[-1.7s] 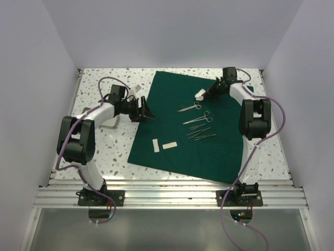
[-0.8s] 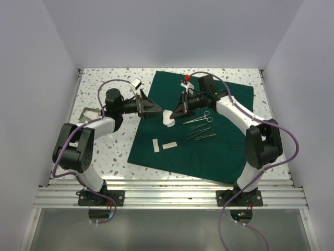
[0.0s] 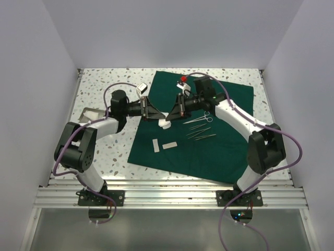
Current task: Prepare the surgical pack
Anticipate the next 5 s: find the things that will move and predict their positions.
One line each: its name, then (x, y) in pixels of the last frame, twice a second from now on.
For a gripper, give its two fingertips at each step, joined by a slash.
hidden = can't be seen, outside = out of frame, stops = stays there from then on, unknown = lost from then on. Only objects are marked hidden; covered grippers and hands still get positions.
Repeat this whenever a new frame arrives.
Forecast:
white gauze pad: (164, 121) (138, 120) (111, 120) (106, 118) (101, 121) stops
robot's left gripper: (165, 118)/(165, 117) (129, 111)/(129, 111) (107, 116)/(107, 116) (102, 114)/(102, 114) (95, 120)/(102, 112) (97, 117)/(107, 109) (107, 119)/(117, 112) (108, 120)/(118, 113) stops
robot's right gripper: (166, 120)/(166, 120) (174, 129)/(180, 130) (179, 132)/(184, 133) (179, 131)/(185, 132) (175, 137)/(181, 137) (169, 145)/(178, 139) (155, 139)/(165, 135) (154, 145)/(163, 142) (154, 144)/(162, 142) (154, 145)/(161, 143) (153, 145)/(158, 144)

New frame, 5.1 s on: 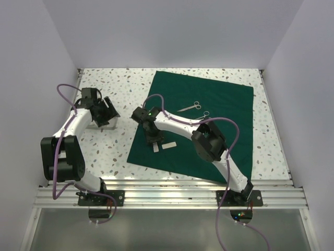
flat white packet: (156, 145) (156, 146) (157, 144) (161, 133) (160, 124) (161, 122) (161, 122) (160, 122) (140, 114) (106, 114) (105, 121)
robot's left gripper: (109, 122)/(119, 116) (110, 123)/(120, 117) (114, 125)/(124, 118) (136, 123)/(144, 120) (151, 124)/(157, 122) (157, 122)/(160, 121) (161, 123)/(162, 123) (161, 123)/(161, 123) (141, 116)/(141, 116) (107, 112)/(107, 112) (103, 121)/(106, 118)
robot's right gripper: (153, 145)/(158, 144) (154, 145)/(156, 144) (155, 144)/(157, 143) (162, 128)/(164, 128) (160, 118)/(163, 118) (160, 118)/(162, 118) (160, 119)/(162, 119) (159, 118)/(163, 119) (164, 114)/(181, 114) (164, 124)/(180, 122) (157, 128)/(173, 125)

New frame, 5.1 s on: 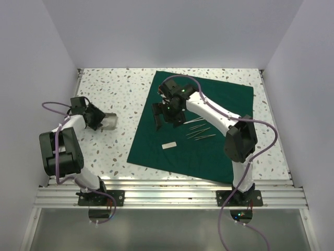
flat white packet: (169, 145) (169, 145) (169, 145) (169, 145) (169, 145) (169, 145) (169, 145) (168, 138) (167, 131) (167, 131) (169, 134)
robot's left gripper: (102, 124)/(107, 116) (101, 122)/(109, 113) (110, 122)/(120, 115) (113, 125)/(122, 120) (113, 126)/(123, 120) (114, 126)/(124, 120) (119, 125)/(129, 119) (149, 127)/(156, 127) (159, 134)/(164, 135) (163, 133)/(166, 133) (165, 132)/(165, 132)
robot's right gripper: (158, 129)/(174, 127) (157, 133)/(174, 139) (169, 145)/(177, 150) (167, 140)/(174, 146) (167, 140)/(173, 146) (169, 144)/(173, 148) (170, 144)/(173, 147) (168, 132)/(171, 134) (167, 128)/(171, 130) (167, 128)/(170, 129) (164, 125)/(175, 130)

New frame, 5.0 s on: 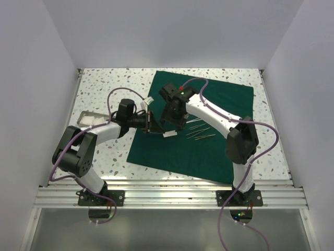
flat white packet: (170, 134) (125, 114) (104, 121) (103, 122) (105, 123) (105, 124) (105, 124) (105, 124) (105, 124) (105, 124) hidden
slim steel tweezers: (205, 137) (205, 137) (205, 137) (205, 137) (205, 137) (205, 137) (205, 137) (205, 137) (205, 137) (202, 135) (183, 122)
robot's left gripper: (164, 131)/(164, 131) (121, 112)/(121, 112) (99, 118)/(99, 118) (98, 120)/(98, 120) (101, 122)/(101, 121) (101, 124)/(106, 119) (121, 114)/(129, 110) (141, 113)/(148, 111) (143, 112)/(150, 110) (159, 109)/(165, 108) (173, 114)/(175, 112)
robot's right gripper: (165, 125)/(176, 130) (181, 114)/(198, 121) (180, 117)/(197, 121) (182, 120)/(199, 124) (182, 121)/(199, 125) (183, 125)/(200, 130) (204, 132)/(213, 137) (206, 131)/(212, 136) (208, 135)/(211, 137) (206, 122)/(206, 122) (172, 105)/(172, 105)

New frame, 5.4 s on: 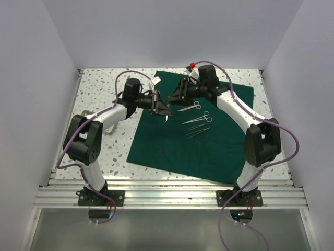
slim steel tweezers: (168, 112) (118, 115) (102, 119) (102, 120) (103, 118) (103, 118) (103, 118) (103, 118) hidden hidden hidden
long steel tweezers: (199, 133) (199, 133) (199, 133) (199, 133) (199, 133) (199, 133) (200, 133) (177, 110) (167, 103) (149, 105) (122, 113)
robot's left gripper: (173, 114)/(173, 114) (111, 111)/(111, 111) (102, 116)/(102, 116) (99, 120)/(103, 114) (101, 116)/(106, 109) (121, 109)/(127, 104) (134, 107)/(141, 103) (160, 105)/(164, 104) (169, 108)/(170, 107) (143, 105)/(143, 105) (106, 112)/(106, 112)
robot's right gripper: (167, 101)/(171, 103) (184, 106)/(194, 111) (187, 113)/(198, 117) (188, 117)/(199, 122) (197, 126)/(204, 130) (201, 130)/(205, 134) (204, 131)/(204, 131) (180, 104)/(180, 104) (166, 96)/(166, 96) (180, 99)/(186, 103) (196, 112)/(202, 115)

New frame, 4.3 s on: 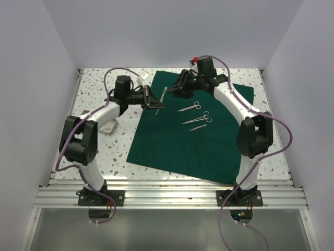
long steel tweezers: (161, 101) (134, 109) (107, 117) stops
short steel tweezers: (198, 128) (198, 128) (198, 128) (198, 128) (198, 128) (198, 128) (196, 125) (194, 121) (174, 110) (150, 109) (127, 109)
robot's left gripper: (164, 106)/(164, 106) (112, 107)/(112, 107) (101, 118)/(101, 118) (101, 122)/(102, 121) (101, 122)/(104, 117) (110, 114)/(114, 109) (131, 106)/(135, 103) (145, 105)/(151, 102) (166, 111)/(171, 108) (170, 110)/(171, 110) (135, 109)/(135, 109)
robot's right gripper: (169, 92)/(173, 95) (193, 110)/(199, 113) (199, 113)/(204, 116) (200, 116)/(205, 119) (198, 121)/(203, 124) (199, 123)/(203, 126) (200, 126)/(202, 128) (200, 124)/(200, 124) (173, 104)/(173, 104) (172, 105)/(172, 105) (177, 99)/(191, 106)

